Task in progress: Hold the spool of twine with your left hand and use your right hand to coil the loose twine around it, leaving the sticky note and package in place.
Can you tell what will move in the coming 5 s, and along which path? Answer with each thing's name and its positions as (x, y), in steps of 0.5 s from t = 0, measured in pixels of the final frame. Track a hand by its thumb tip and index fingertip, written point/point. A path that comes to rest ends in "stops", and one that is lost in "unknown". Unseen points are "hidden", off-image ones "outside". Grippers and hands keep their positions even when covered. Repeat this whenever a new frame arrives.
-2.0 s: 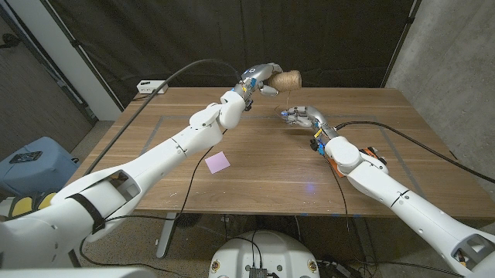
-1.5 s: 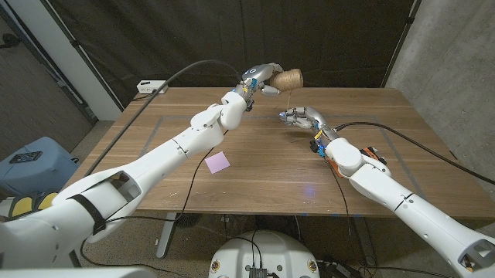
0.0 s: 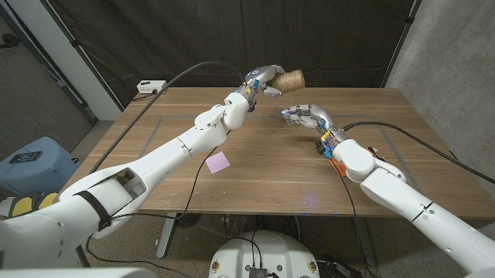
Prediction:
spool of brown twine: (289, 81) (289, 83) (290, 84) (292, 86) (292, 89) (292, 91) (292, 92) (292, 94) (294, 96) (297, 101) (299, 106)
left robot hand: (282, 94)/(285, 73) (282, 95)/(285, 74) (282, 97)/(286, 76) (283, 98)/(288, 78) (284, 100)/(288, 80) (284, 102)/(289, 81) (284, 103)/(290, 82) (286, 104)/(291, 84) (288, 106)/(292, 86) (290, 111)/(294, 91) (293, 116)/(296, 96)
right robot hand: (284, 116)/(282, 112) (282, 114)/(280, 110) (282, 111)/(281, 107) (283, 106)/(282, 102) (284, 101)/(283, 97) (283, 98)/(280, 94) (276, 97)/(273, 94) (270, 93)/(268, 89) (266, 86)/(264, 82) (265, 81)/(262, 77) (268, 78)/(265, 74)

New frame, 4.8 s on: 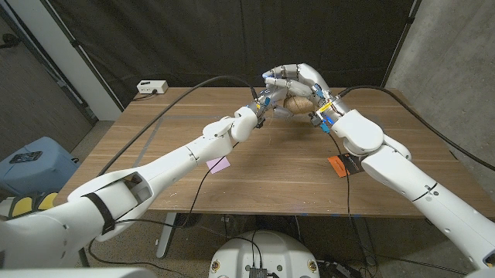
spool of brown twine: (299, 104) (301, 110) (300, 112) (299, 114) (299, 115) (299, 116) (299, 117) stops
left robot hand: (292, 114)/(295, 94) (294, 120)/(297, 100) (293, 122)/(296, 102) (292, 123)/(297, 103) (291, 124)/(296, 104) (291, 125)/(296, 105) stops
right robot hand: (265, 80)/(263, 75) (271, 76)/(268, 72) (278, 71)/(275, 66) (282, 66)/(278, 62) (285, 65)/(282, 60) (289, 63)/(286, 59) (292, 61)/(290, 57) (297, 62)/(294, 58) (301, 64)/(298, 59) (305, 67)/(303, 63) (310, 69)/(307, 66)

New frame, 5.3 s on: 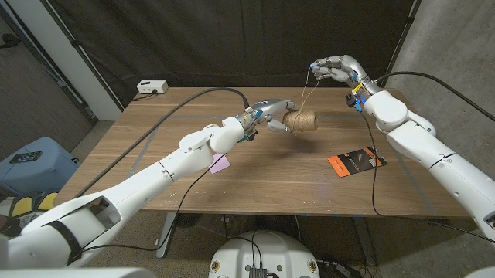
spool of brown twine: (300, 121) (297, 122) (294, 121) (293, 119) (290, 117) (288, 113) (286, 109) (285, 106) (285, 103) (284, 99) (283, 95)
left robot hand: (290, 130)/(299, 110) (287, 131)/(295, 111) (284, 131)/(292, 111) (283, 129)/(291, 108) (281, 128)/(288, 106) (279, 124)/(285, 103) (276, 121)/(283, 99) (275, 118)/(281, 96) (276, 115)/(280, 92) (276, 112)/(280, 89) (275, 108)/(279, 85)
right robot hand: (312, 69)/(310, 66) (315, 72)/(312, 69) (316, 76)/(313, 72) (316, 79)/(314, 76) (316, 83)/(314, 79) (314, 86)/(311, 82) (312, 89)/(309, 85) (310, 92)/(307, 89) (309, 95)/(306, 92) (308, 98)/(305, 94) (308, 100)/(305, 96)

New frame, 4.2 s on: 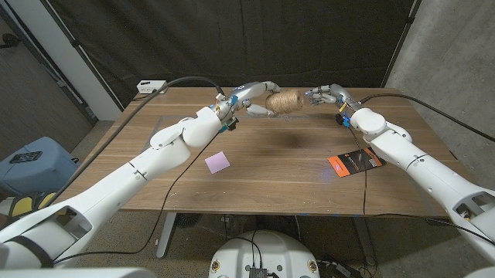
spool of brown twine: (285, 102) (284, 98) (283, 94) (282, 90) (281, 87) (279, 85) (278, 85) (278, 83) (277, 81) stops
left robot hand: (277, 114)/(280, 91) (276, 110)/(279, 87) (275, 107)/(279, 83) (274, 103)/(278, 79) (273, 101)/(278, 76) (272, 98)/(276, 74) (271, 98)/(275, 74) (271, 96)/(274, 72) (271, 95)/(274, 71) stops
right robot hand: (309, 97)/(306, 93) (308, 99)/(305, 95) (308, 101)/(304, 97) (308, 103)/(304, 99) (306, 105)/(302, 101) (305, 107)/(301, 103) (302, 109)/(299, 105) (298, 109)/(294, 106) (294, 110)/(290, 107) (290, 112)/(286, 109) (286, 116)/(283, 112)

